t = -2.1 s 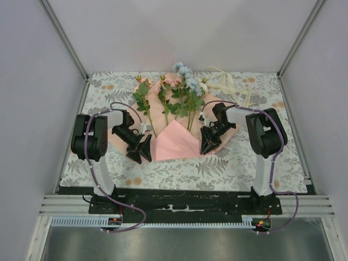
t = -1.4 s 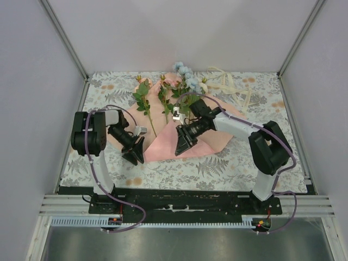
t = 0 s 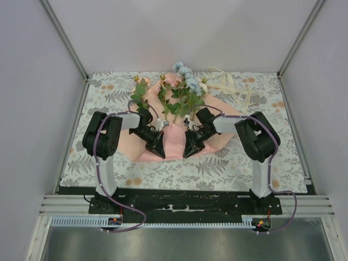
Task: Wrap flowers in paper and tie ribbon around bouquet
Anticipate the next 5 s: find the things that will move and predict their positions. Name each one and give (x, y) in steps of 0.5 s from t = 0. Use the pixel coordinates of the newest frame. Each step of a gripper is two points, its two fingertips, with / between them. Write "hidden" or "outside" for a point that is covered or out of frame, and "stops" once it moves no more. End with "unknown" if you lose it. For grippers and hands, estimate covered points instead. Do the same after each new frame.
peach rose stem: (143, 99) (143, 99) (144, 99) (145, 98) (147, 98) (153, 97) stops
robot's left gripper: (164, 157)/(164, 157) (163, 156)/(163, 156) (162, 156)/(163, 156) (144, 113)/(153, 112) (149, 120)/(155, 119) (164, 116)/(171, 116) (157, 105)/(162, 108) (181, 142)/(185, 143) (182, 141)/(187, 142) stops
robot's right gripper: (184, 156)/(185, 157) (201, 155)/(202, 155) (212, 152)/(214, 153) (203, 136)/(208, 137) (195, 138)/(199, 138) (196, 139)/(199, 140) (197, 139)/(200, 139) (213, 120)/(225, 121) (228, 129)/(239, 135) (221, 117)/(227, 127) (220, 119)/(221, 131)

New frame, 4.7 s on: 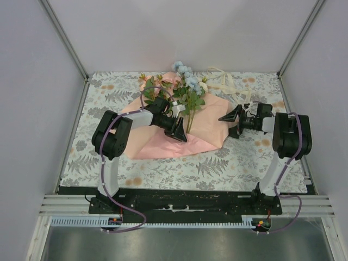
pink wrapping paper: (171, 123) (171, 123) (172, 123) (169, 123) (163, 123) (160, 123) (159, 123) (157, 123) (154, 123) stops
cream rose stem: (197, 101) (197, 101) (197, 101) (197, 101) (197, 101) (196, 101) (196, 101) (194, 101) (190, 100) stops
robot's left gripper: (182, 140)/(187, 141) (181, 139)/(186, 140) (185, 139)/(188, 140) (195, 141)/(197, 142) (195, 144)/(197, 144) (190, 138)/(194, 139) (156, 123)/(164, 122) (158, 135)/(158, 135) (160, 133)/(160, 133) (160, 132)/(161, 132) (148, 122)/(155, 120)
robot's right gripper: (219, 120)/(222, 131) (225, 113)/(228, 125) (221, 121)/(225, 128) (221, 124)/(223, 127) (209, 121)/(209, 121) (194, 120)/(194, 120) (188, 119)/(188, 119) (185, 120)/(185, 120) (169, 124)/(169, 124) (161, 128)/(167, 131) (160, 126)/(166, 130)

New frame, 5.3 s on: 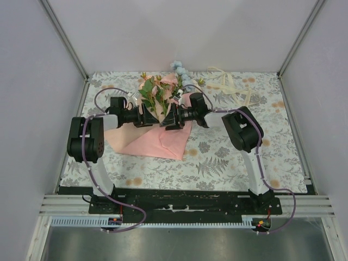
robot's left gripper: (153, 124)/(159, 121) (157, 118)/(163, 117) (159, 120)/(159, 120) (157, 122)/(157, 122) (155, 111)/(162, 111) (177, 146)/(177, 146) (174, 157)/(174, 157) stops
robot's right gripper: (161, 127)/(166, 129) (161, 128)/(166, 128) (164, 127)/(170, 127) (175, 135)/(177, 136) (178, 138)/(178, 138) (178, 138)/(178, 139) (179, 133)/(180, 134) (185, 135)/(187, 135) (193, 114)/(195, 114) (196, 103)/(199, 102) (184, 105)/(188, 107)

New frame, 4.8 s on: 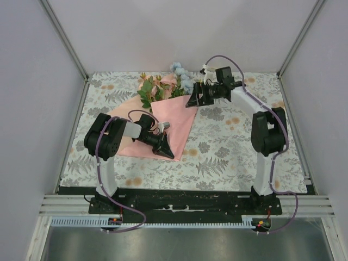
robot's left gripper: (174, 158)/(174, 158) (174, 158)/(174, 158) (174, 158)/(174, 158) (174, 158)/(174, 158) (174, 158)/(174, 158) (157, 140)/(160, 139) (105, 141)/(110, 134) (98, 139)/(105, 130) (115, 125)/(121, 118) (116, 131)/(118, 120) (115, 127)/(116, 123)
robot's right gripper: (187, 106)/(196, 105) (177, 125)/(183, 130) (174, 138)/(182, 143) (172, 154)/(179, 155) (172, 162)/(178, 161) (164, 140)/(168, 140) (155, 148)/(159, 148) stops

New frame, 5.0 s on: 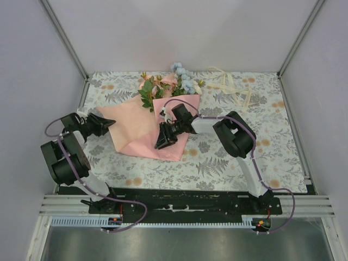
pink wrapping paper: (153, 123) (160, 122) (169, 119) (170, 119) (169, 119) (170, 119) (171, 119) (173, 119) (173, 119) (174, 119) (176, 119)
peach rose stem: (150, 96) (150, 96) (152, 96) (152, 96) (152, 96) (154, 95) (154, 95) (156, 96) stops
robot's left gripper: (115, 124)/(115, 121) (132, 112)/(132, 112) (149, 97)/(149, 97) (154, 98)/(154, 98) (159, 95)/(159, 95) (175, 105)/(175, 105) (180, 107)/(180, 107) (186, 112)/(186, 112) (184, 115)/(188, 114) (181, 115)/(186, 114) (173, 129)/(176, 126)
robot's right gripper: (156, 148)/(159, 149) (156, 149)/(158, 149) (155, 149)/(155, 149) (160, 151)/(161, 151) (171, 142)/(172, 142) (170, 146)/(172, 146) (183, 121)/(189, 125) (182, 109)/(189, 114) (184, 105)/(189, 108) (191, 107)/(191, 107) (195, 106)/(195, 106)

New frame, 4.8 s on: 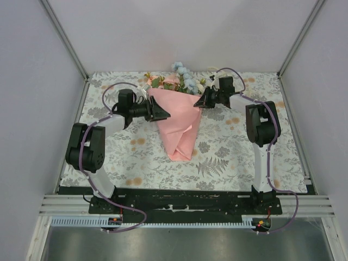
robot's left gripper: (168, 118)/(171, 116) (173, 137)/(176, 135) (169, 143)/(173, 142) (176, 141)/(179, 141) (176, 153)/(178, 155) (176, 135)/(178, 135) (180, 154)/(181, 153) (179, 157)/(180, 156) (179, 157)/(180, 157) (178, 158)/(180, 156) (153, 121)/(155, 117)
robot's right gripper: (195, 106)/(195, 106) (194, 106)/(194, 106) (195, 108)/(195, 108) (195, 108)/(195, 108) (195, 110)/(195, 110) (195, 109)/(195, 109) (195, 109)/(195, 109) (194, 107)/(200, 109) (188, 113)/(190, 113) (184, 145)/(184, 145) (184, 147)/(184, 147)

